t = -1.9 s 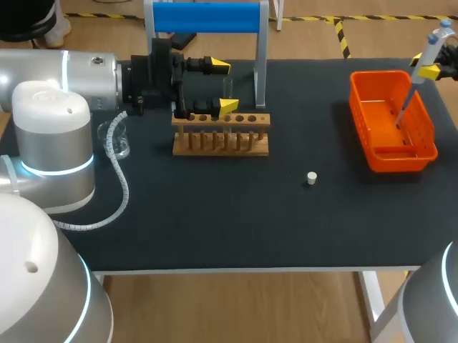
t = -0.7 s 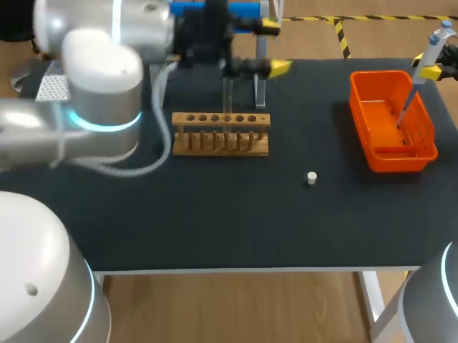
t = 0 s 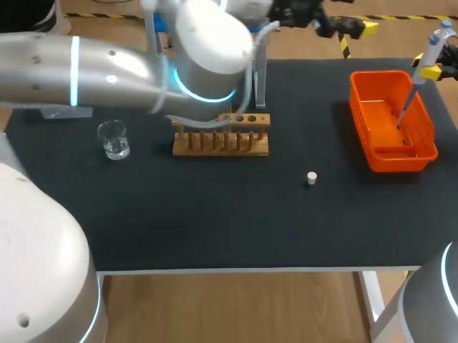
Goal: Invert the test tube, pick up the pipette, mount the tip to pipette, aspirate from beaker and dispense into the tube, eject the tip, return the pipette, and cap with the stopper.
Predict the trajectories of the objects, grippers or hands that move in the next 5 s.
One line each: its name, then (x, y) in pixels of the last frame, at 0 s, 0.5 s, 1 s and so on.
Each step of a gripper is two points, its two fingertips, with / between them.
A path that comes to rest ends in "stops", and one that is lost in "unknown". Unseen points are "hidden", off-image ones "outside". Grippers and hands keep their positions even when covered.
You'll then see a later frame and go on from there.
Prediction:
robot's left gripper: outside/(376, 24) (385, 7)/(392, 17) (388, 13)/(389, 13) (388, 14)/(388, 14) (408, 19)/(408, 19) (422, 23)/(422, 23) (424, 22)/(424, 22) (442, 29)/(442, 29) (445, 36)/(445, 36) (442, 38)/(442, 38) (442, 32)/(442, 32)

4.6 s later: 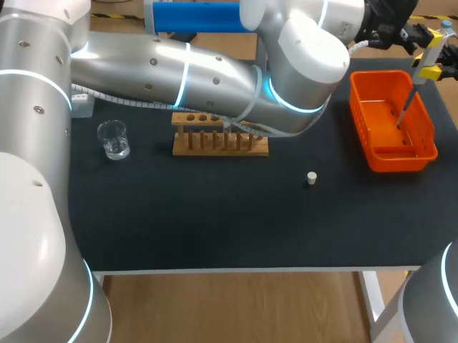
clear pipette tip: (401, 118) (401, 118) (401, 119) (401, 119) (401, 120) (396, 142) (390, 144) stops
robot's left gripper: (442, 37)/(442, 37) (441, 32)/(441, 32) (439, 31)/(439, 31) (440, 34)/(440, 34) (440, 35)/(440, 35) (437, 39)/(437, 39) (440, 26)/(440, 26) outside/(447, 16) outside/(432, 24) (395, 22)/(406, 50) (366, 37)/(381, 64)

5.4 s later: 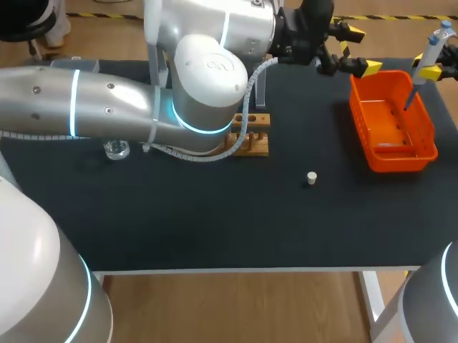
grey and blue pipette: (427, 61) (427, 61) (427, 61) (427, 61) (427, 61) (427, 61) (427, 61) (423, 62) (411, 62) (400, 63) (385, 64)
robot's left gripper: (366, 37)/(380, 64) (356, 35)/(371, 65) (319, 48)/(332, 76) (289, 60)/(303, 87) (273, 63)/(287, 91) (272, 53)/(287, 82) (277, 50)/(293, 79) stops
robot's right gripper: (417, 71)/(412, 64) (417, 71)/(412, 64) (417, 71)/(412, 64) (417, 71)/(412, 64) (417, 71)/(412, 64) (417, 71)/(412, 64) (417, 71)/(412, 64) (417, 71)/(412, 64) (419, 68)/(413, 61) (396, 76)/(390, 68) (365, 75)/(360, 68)

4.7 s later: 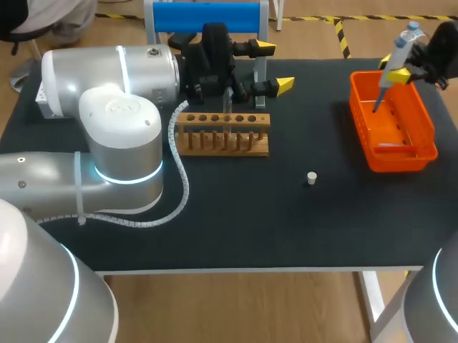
grey and blue pipette: (395, 63) (378, 65) (361, 68) (343, 71) (317, 74) (291, 77) (282, 74) (279, 72) stops
robot's left gripper: (277, 50)/(293, 78) (277, 50)/(293, 78) (277, 50)/(293, 78) (277, 50)/(293, 78) (277, 50)/(293, 78) (277, 50)/(293, 78) (277, 50)/(293, 78) (277, 50)/(293, 78) (278, 51)/(292, 77) (282, 58)/(286, 66) (283, 60)/(287, 67)
robot's right gripper: (383, 75)/(377, 67) (362, 76)/(357, 68) (362, 77)/(358, 69) (331, 83)/(327, 76) (298, 87)/(294, 79) (277, 91)/(274, 82) (269, 88)/(266, 80) (265, 84)/(263, 75) (261, 83)/(259, 74) (260, 84)/(258, 75) (283, 88)/(276, 63)

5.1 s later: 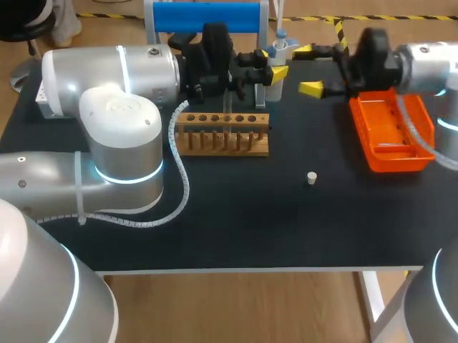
grey and blue pipette: (276, 73) (276, 73) (276, 73) (276, 73) (276, 73) (276, 73) (254, 80) (203, 77) (172, 64) (166, 48) (165, 36)
robot's left gripper: (283, 60)/(287, 67) (283, 60)/(287, 67) (283, 60)/(287, 67) (283, 60)/(287, 67) (283, 60)/(287, 67) (283, 60)/(287, 67) (264, 65)/(270, 73) (206, 65)/(213, 70) (169, 51)/(177, 55) (166, 33)/(174, 36) (167, 20)/(175, 23)
robot's right gripper: (296, 85)/(289, 57) (304, 56)/(306, 33) (263, 40)/(269, 16) (242, 30)/(249, 7) (238, 28)/(245, 5) stops

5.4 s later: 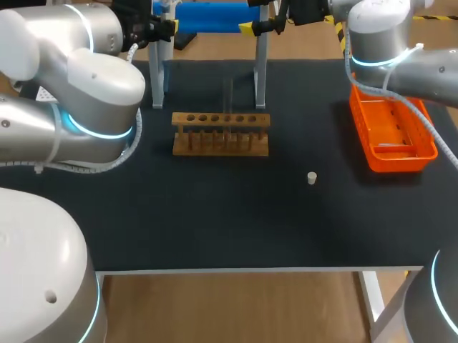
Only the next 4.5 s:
robot's left gripper: (167, 20)/(176, 22) (162, 22)/(171, 25) (165, 23)/(175, 25) (163, 18)/(172, 19) (160, 8)/(170, 9) (164, 7)/(173, 8) (166, 12)/(176, 13) (166, 16)/(176, 17) (165, 16)/(181, 17) (162, 3)/(197, 7)

